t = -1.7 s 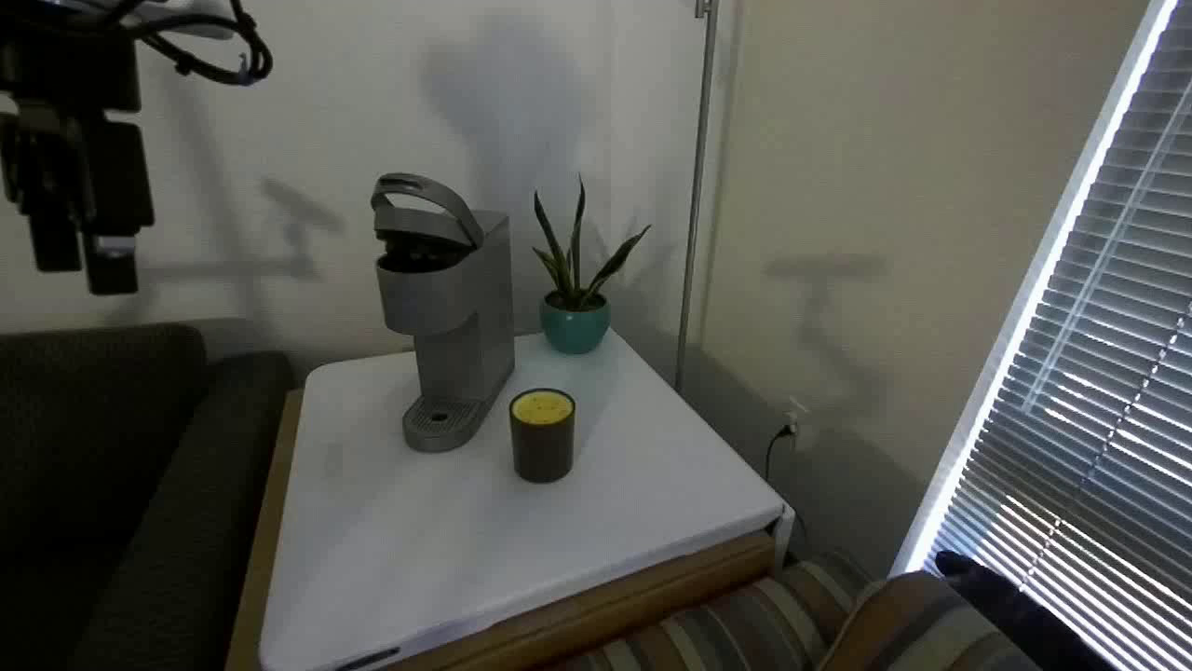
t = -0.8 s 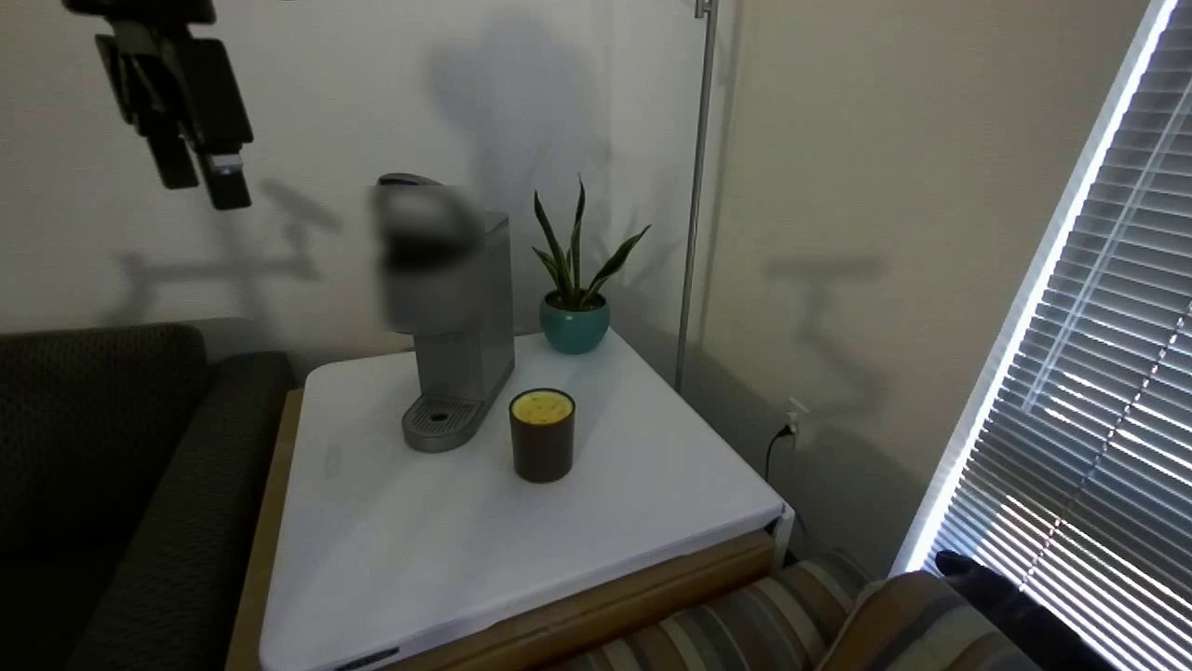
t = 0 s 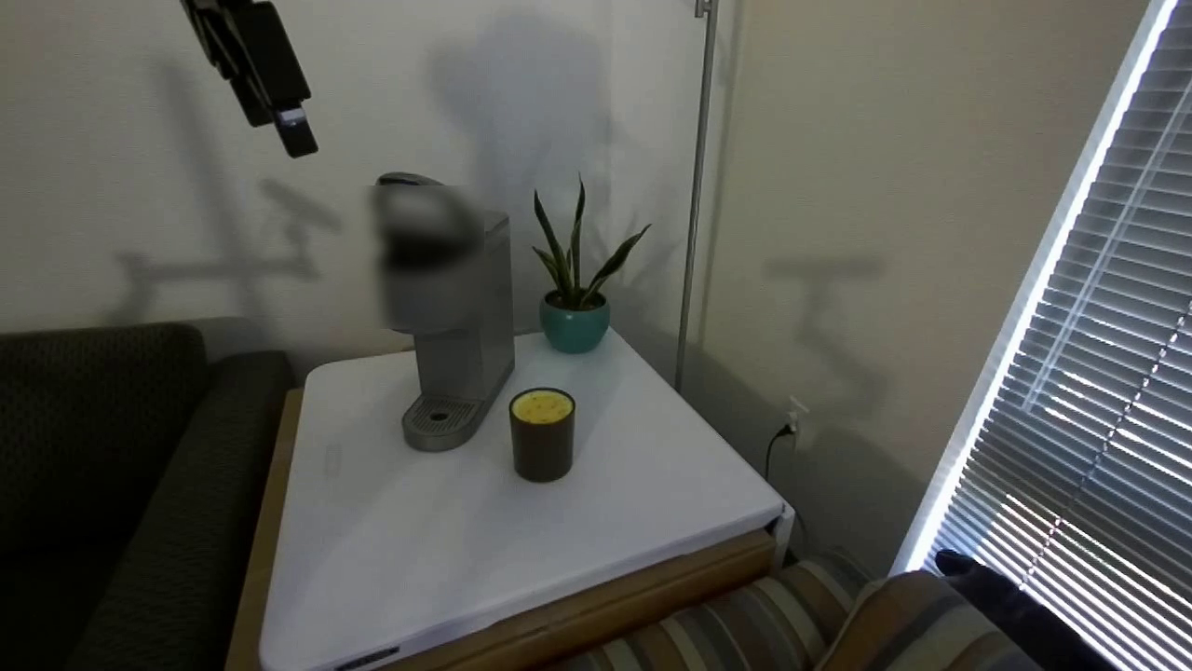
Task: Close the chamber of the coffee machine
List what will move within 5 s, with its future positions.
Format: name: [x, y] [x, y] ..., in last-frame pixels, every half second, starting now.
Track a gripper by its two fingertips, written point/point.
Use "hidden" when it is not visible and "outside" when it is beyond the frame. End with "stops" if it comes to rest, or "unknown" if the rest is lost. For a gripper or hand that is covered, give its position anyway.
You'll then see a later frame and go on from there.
gripper: [305, 154]/[268, 125] [351, 132]/[324, 95] [383, 153]/[357, 113] [416, 130]/[412, 83] [424, 138]/[430, 88] [443, 150]/[444, 107] [447, 127]/[449, 108] [433, 144]/[433, 143] [422, 172]/[422, 172] [391, 180]/[391, 180] [371, 217]/[371, 216]

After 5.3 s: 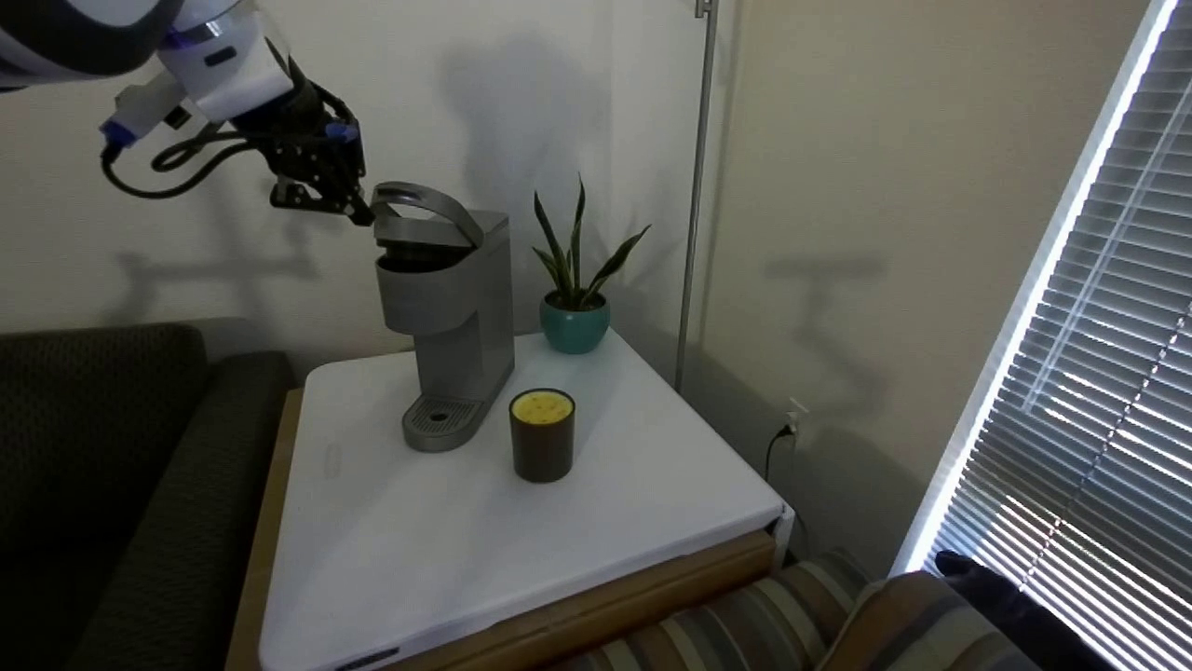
gray coffee machine lid with handle: [425, 218] [425, 218] [425, 218] [425, 218] [424, 224] [423, 231] [414, 236] [405, 242] [400, 247] [406, 252] [410, 255]
gripper: [369, 223]/[369, 222] [354, 151]/[354, 151] [388, 155]/[389, 155] [414, 156]/[414, 155] [413, 168]/[414, 168] [393, 196]/[393, 195] [385, 214]/[385, 213] [377, 216]/[377, 215] [344, 227]/[344, 226] [351, 254]/[351, 254] [379, 254]/[380, 254]

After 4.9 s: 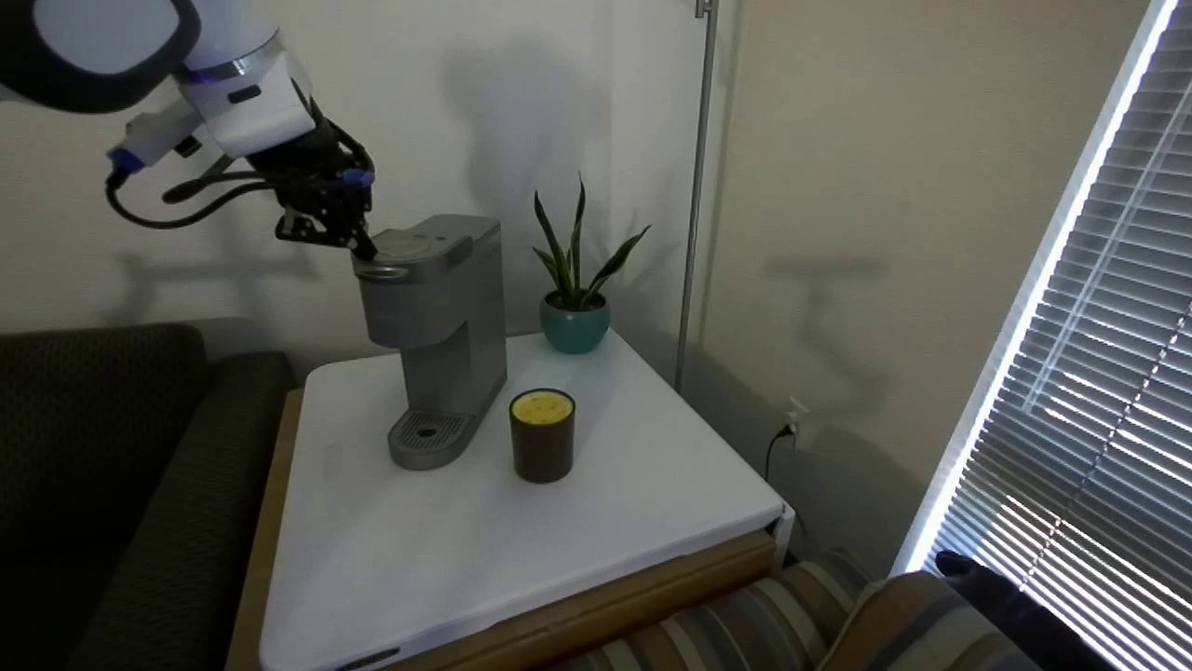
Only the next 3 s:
gripper: [370, 256]/[371, 256] [398, 238]/[398, 237] [396, 200]/[396, 200] [396, 146]/[396, 145] [395, 118]/[395, 118] [394, 116]/[393, 100] [384, 107]/[384, 75]

